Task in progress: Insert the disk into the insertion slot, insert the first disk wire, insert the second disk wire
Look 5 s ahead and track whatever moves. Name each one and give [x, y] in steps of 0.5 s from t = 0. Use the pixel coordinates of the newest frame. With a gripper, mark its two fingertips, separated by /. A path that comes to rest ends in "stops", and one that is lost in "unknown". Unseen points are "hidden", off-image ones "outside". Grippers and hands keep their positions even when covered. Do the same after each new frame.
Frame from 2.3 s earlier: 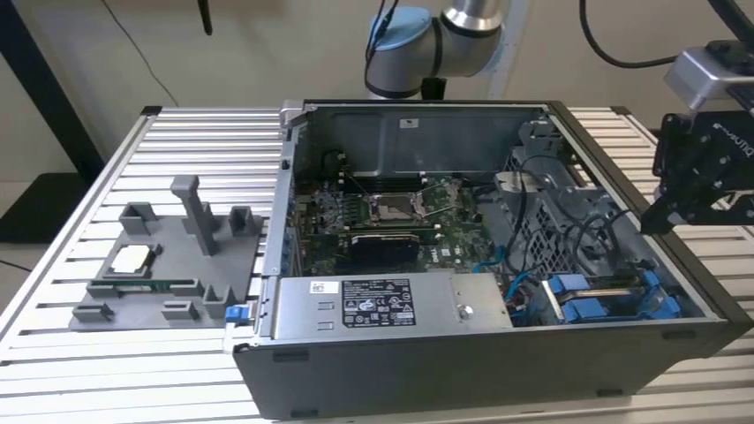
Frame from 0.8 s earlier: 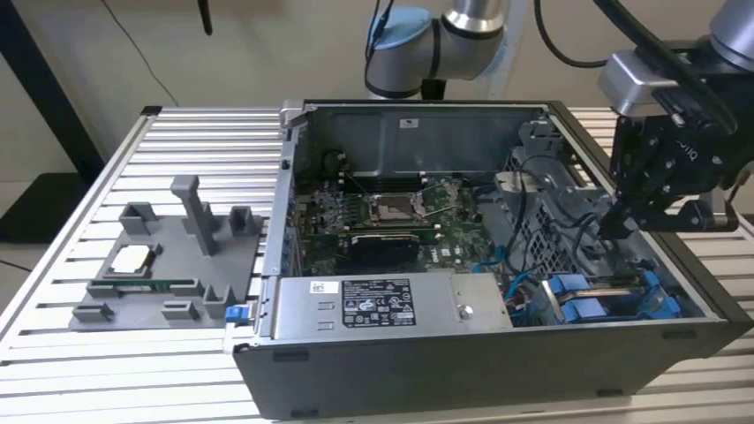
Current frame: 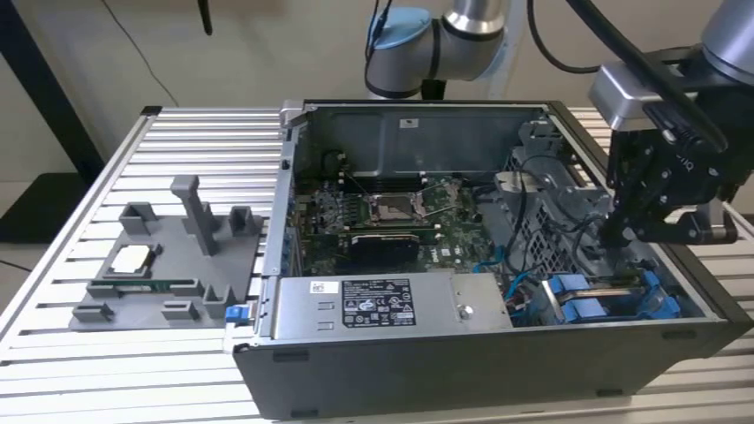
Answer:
gripper: [611, 236]/[613, 242] [615, 245]/[618, 250] [614, 247]/[617, 253] [616, 249]/[619, 255] [618, 252]/[621, 257] [615, 258]/[618, 263] [615, 259]/[618, 264] [615, 261]/[618, 266] [613, 265]/[617, 270] stops

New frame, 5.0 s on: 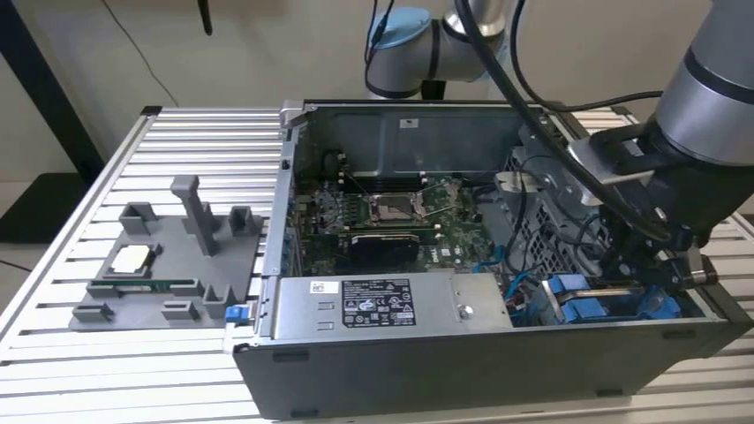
gripper: [612, 268]/[615, 273] [611, 269]/[615, 275] [612, 270]/[615, 275] [612, 271]/[615, 277] [612, 271]/[615, 277] [611, 271]/[614, 276] [610, 270]/[613, 276] [607, 273]/[610, 279] [608, 264]/[615, 276] [616, 254]/[623, 265] [618, 251]/[625, 262]

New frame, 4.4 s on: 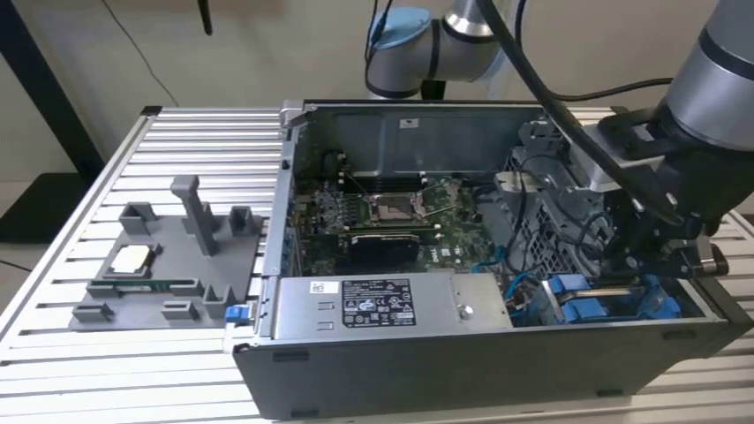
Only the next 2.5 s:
gripper: [615, 255]/[622, 267] [618, 251]/[625, 262] [619, 253]/[626, 264] [620, 254]/[627, 266] [621, 252]/[628, 263] [632, 237]/[639, 247]

